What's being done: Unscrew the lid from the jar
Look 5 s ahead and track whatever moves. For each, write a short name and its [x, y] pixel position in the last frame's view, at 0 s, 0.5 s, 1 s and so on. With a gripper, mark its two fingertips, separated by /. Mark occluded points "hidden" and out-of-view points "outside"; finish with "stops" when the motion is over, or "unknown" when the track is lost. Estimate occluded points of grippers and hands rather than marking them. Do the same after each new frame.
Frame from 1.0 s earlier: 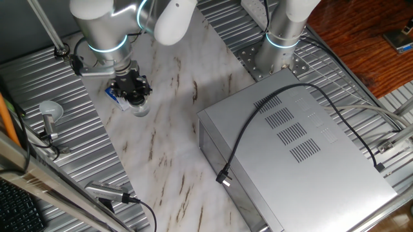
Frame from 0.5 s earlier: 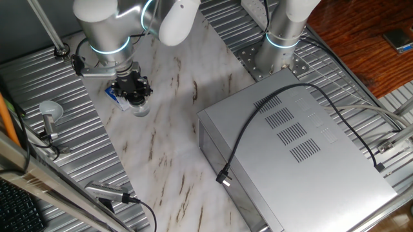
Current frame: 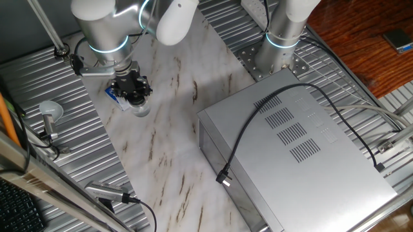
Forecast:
gripper: [144, 98]/[127, 99] [144, 97]/[127, 98] [144, 97]/[127, 97] [143, 97]/[126, 95] [143, 96]/[127, 93] stops

